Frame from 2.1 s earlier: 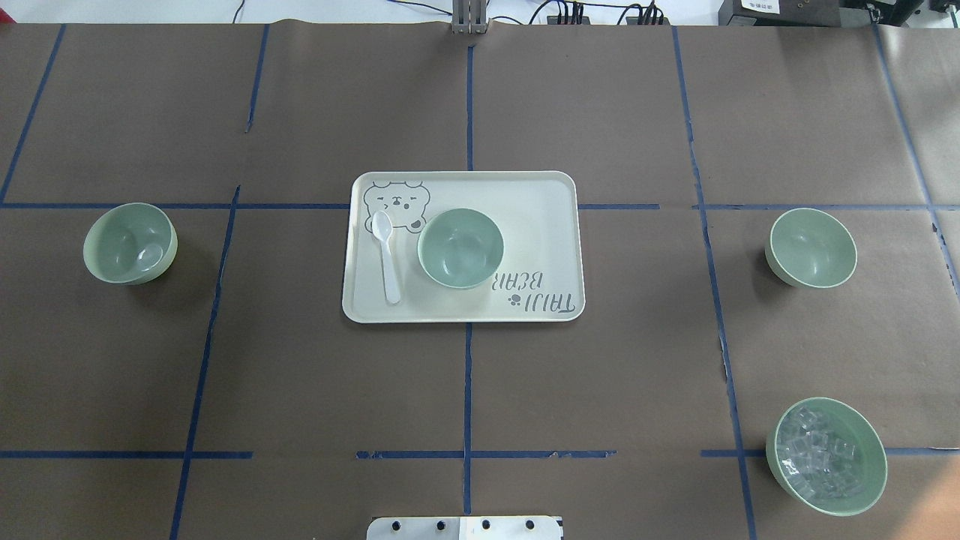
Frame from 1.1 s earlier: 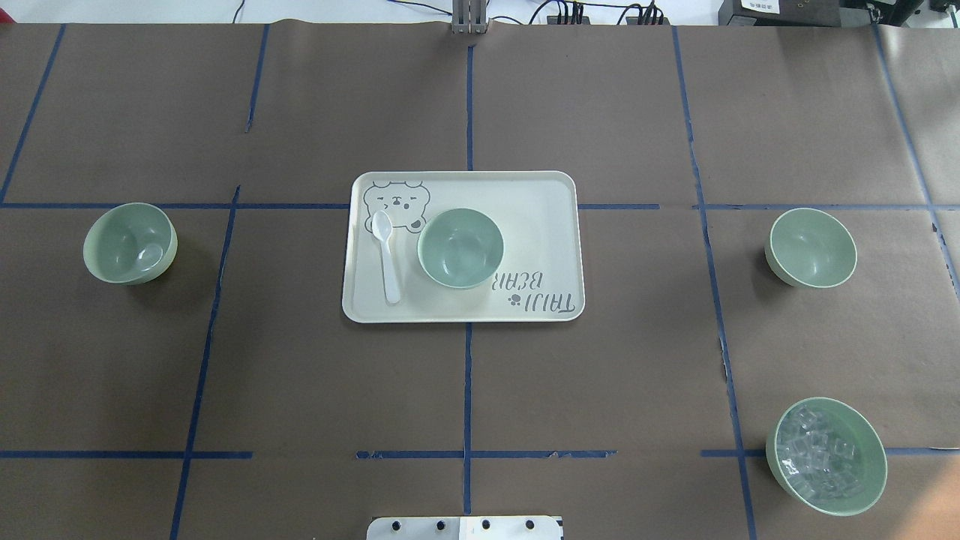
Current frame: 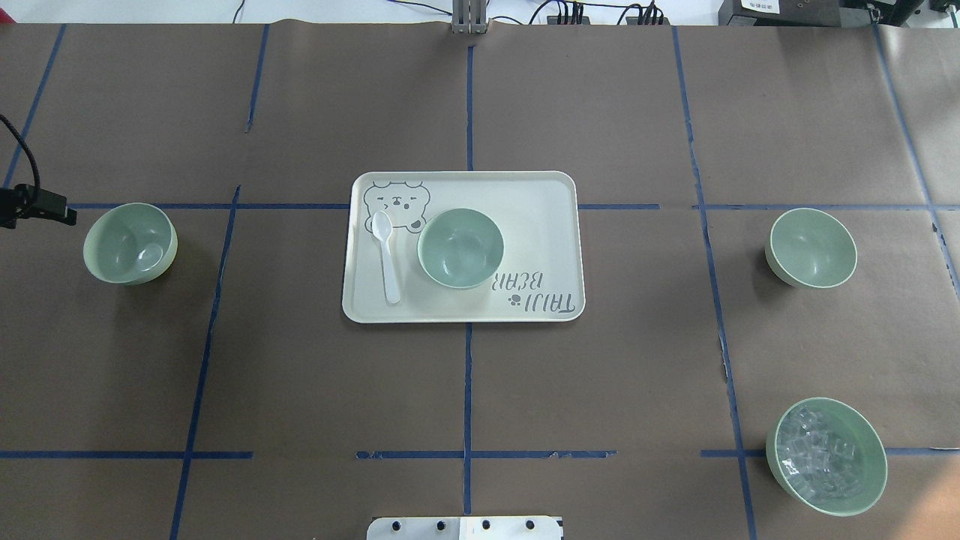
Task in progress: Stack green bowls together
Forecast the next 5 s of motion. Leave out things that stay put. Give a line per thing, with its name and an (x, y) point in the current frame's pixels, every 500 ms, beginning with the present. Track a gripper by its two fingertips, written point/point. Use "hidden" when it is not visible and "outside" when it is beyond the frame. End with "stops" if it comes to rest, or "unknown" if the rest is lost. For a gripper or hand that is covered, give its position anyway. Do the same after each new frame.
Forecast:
empty green bowl: (130, 245) (130, 245) (130, 245) (132, 244) (139, 239) (175, 164) (251, 119) (324, 132) (369, 151) (384, 161) (408, 184)
robot's left gripper: (14, 221)/(70, 218) (55, 240)/(107, 237) (67, 246)/(112, 243) (90, 245)/(105, 244) (103, 241)/(106, 241) (130, 180)/(132, 179) (205, 138)/(208, 137) (286, 159)/(289, 157) (332, 181)/(334, 179) (346, 191)/(349, 190) (369, 210)/(371, 208)
robot's right gripper: outside outside outside outside outside (952, 188)/outside (897, 212)/(947, 217) (850, 232)/(898, 236) (836, 245)/(881, 248) (836, 255)/(856, 256) (837, 255)/(839, 255)

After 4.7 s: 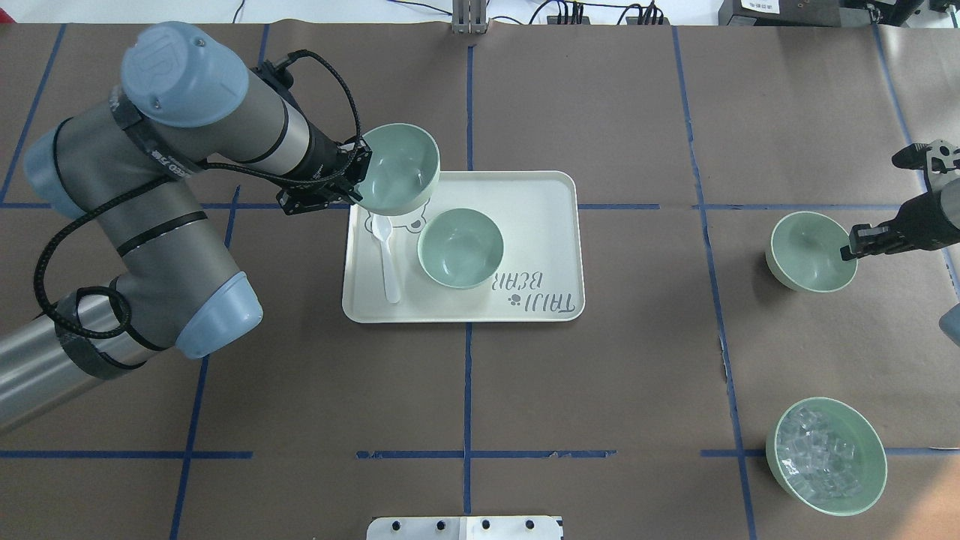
empty green bowl: (394, 170) (418, 194) (449, 218) (460, 242) stops
empty green bowl: (811, 252) (806, 246) (808, 217) (795, 186) (755, 156) (637, 156) (518, 197) (485, 219) (474, 229) (463, 239) (463, 239)
robot's left gripper: (354, 197)/(356, 195) (381, 223)/(384, 222) (413, 243)/(415, 242) (410, 251)/(427, 242) (366, 234)/(423, 213) (288, 171)/(352, 160) (203, 128)/(270, 126) (111, 95)/(181, 103) (97, 92)/(167, 101) (93, 95)/(163, 105) (91, 97)/(161, 106)
robot's right gripper: (841, 256)/(846, 256) (836, 246)/(838, 246) (838, 218)/(840, 218) (827, 197)/(828, 197) (761, 160)/(763, 161) (658, 157)/(660, 158) (557, 205)/(560, 205) (507, 232)/(509, 232) (506, 233)/(509, 233) (495, 227)/(525, 231) (530, 192)/(587, 200)

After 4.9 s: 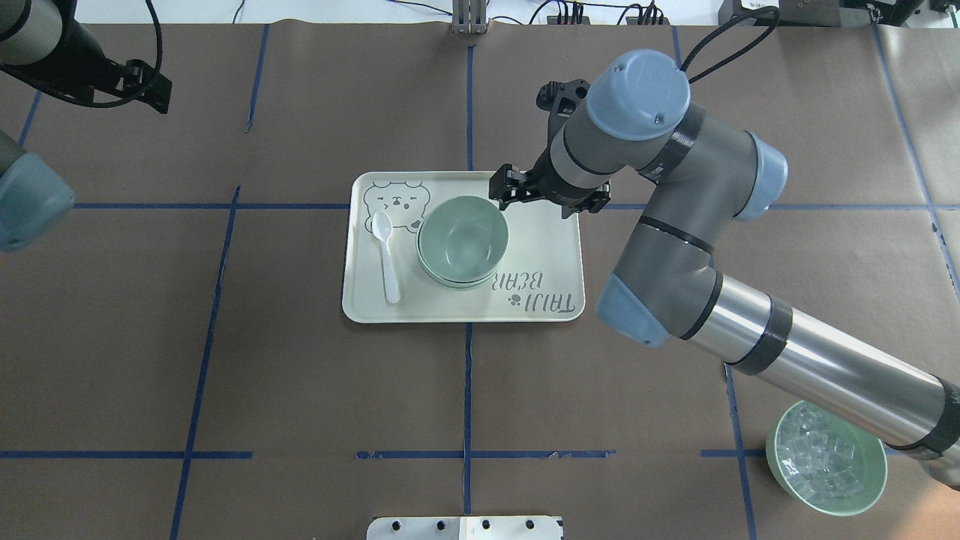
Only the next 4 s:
robot's left gripper: (92, 96)/(162, 106) (76, 95)/(146, 104) outside/(50, 103) outside outside outside stops
robot's right gripper: (506, 205)/(560, 213) (627, 176)/(686, 176) (792, 175)/(849, 164) (940, 197)/outside outside outside outside stops

